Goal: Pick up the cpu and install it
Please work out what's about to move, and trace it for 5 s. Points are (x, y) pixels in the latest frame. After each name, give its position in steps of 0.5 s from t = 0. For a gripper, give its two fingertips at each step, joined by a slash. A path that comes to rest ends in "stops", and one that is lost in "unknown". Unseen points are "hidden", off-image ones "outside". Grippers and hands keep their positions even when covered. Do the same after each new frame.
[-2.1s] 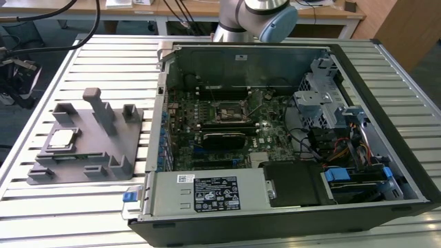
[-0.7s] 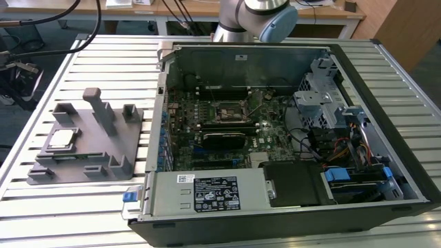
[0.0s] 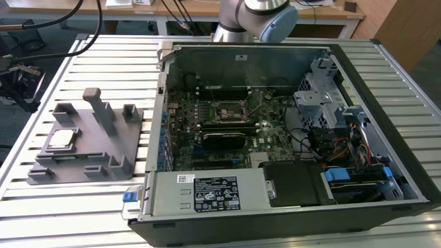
gripper: (38, 115)/(38, 115) (39, 116)/(38, 116) (39, 117)/(39, 117) (40, 117)/(39, 117) (41, 118)/(40, 118) (41, 119)/(41, 119) (41, 119)/(41, 119) (46, 119)/(36, 119) (51, 120)/(32, 120) (55, 121)/(29, 122) (56, 123)/(31, 124)

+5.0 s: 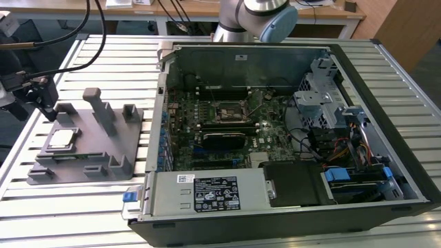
gripper: (56, 123)/(31, 124) (58, 124)/(31, 125) (60, 126)/(32, 127) (62, 129)/(34, 129) (63, 130)/(36, 130) (64, 132)/(38, 131) (65, 133)/(39, 132) (67, 134)/(41, 134) (69, 137)/(43, 136) (72, 138)/(44, 137) (74, 140)/(46, 139)

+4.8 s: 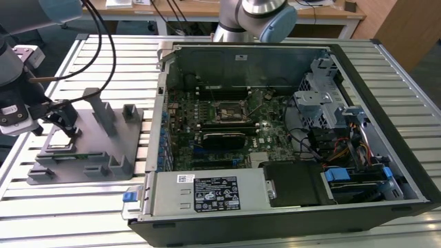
gripper: (73, 139)/(45, 138) (75, 141)/(47, 141) (76, 142)/(49, 142) (77, 143)/(50, 142) (78, 143)/(51, 143) stops

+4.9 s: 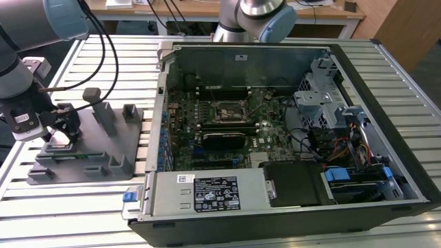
silver square CPU: (61, 138) (61, 138) (61, 138) (60, 137) (59, 136) (58, 135) (57, 134) stops

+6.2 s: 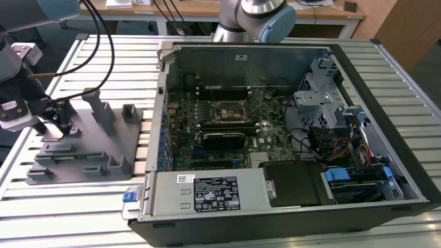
silver square CPU: (54, 131) (53, 130) (52, 129) (51, 128) (50, 128) (50, 127) (49, 126) (48, 124) (47, 123) (46, 122) (44, 119)
gripper: (69, 137)/(49, 137) (68, 136)/(48, 136) (67, 135)/(47, 135) (66, 134)/(46, 134) (66, 133)/(45, 133) (65, 132)/(44, 132) (64, 131)/(43, 131) (63, 130)/(42, 130) (62, 129)/(42, 129) (62, 128)/(41, 128) (60, 126)/(39, 126)

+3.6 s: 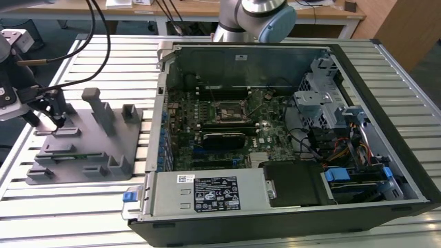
silver square CPU: (48, 124) (47, 123) (46, 121) (44, 119) (41, 115) (37, 111) (32, 106) (27, 101) (22, 95) (18, 90) (14, 85)
gripper: (63, 130)/(42, 130) (62, 129)/(41, 129) (61, 128)/(40, 128) (60, 126)/(39, 126) (58, 123)/(36, 123) (54, 118)/(32, 118) (51, 113)/(28, 113) (47, 108)/(24, 108) (44, 103)/(20, 103) (40, 98)/(16, 98) (37, 93)/(12, 93)

